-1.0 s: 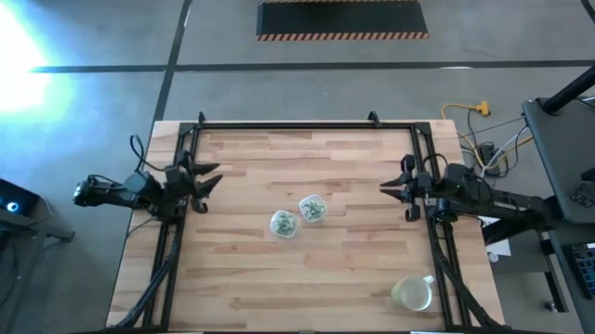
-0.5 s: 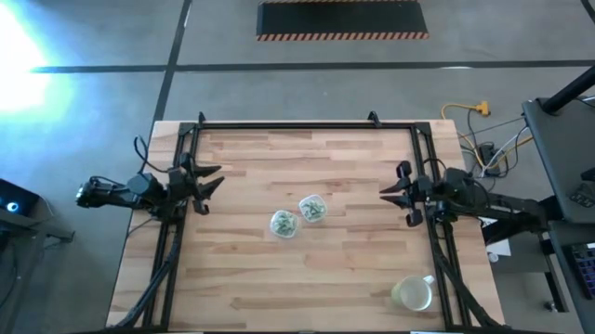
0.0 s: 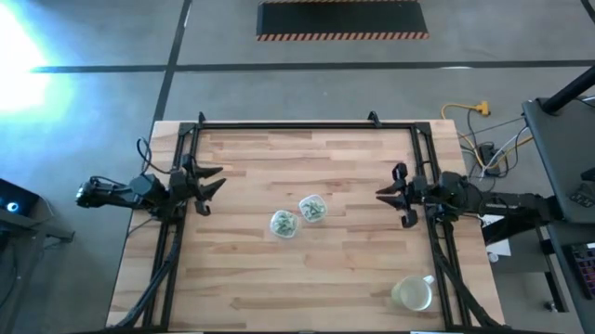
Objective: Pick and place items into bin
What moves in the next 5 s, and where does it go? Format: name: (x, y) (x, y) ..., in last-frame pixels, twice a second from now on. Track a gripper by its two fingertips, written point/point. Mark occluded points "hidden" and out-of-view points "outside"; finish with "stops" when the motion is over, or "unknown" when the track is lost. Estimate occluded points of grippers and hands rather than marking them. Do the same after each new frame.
robot's left gripper: (226, 171)/(228, 180) (225, 172)/(228, 181) (228, 176)/(230, 186) (231, 184)/(232, 194) (233, 185)/(234, 195) (235, 188)/(236, 197) (238, 190)/(239, 199) (238, 202)/(237, 211) stops

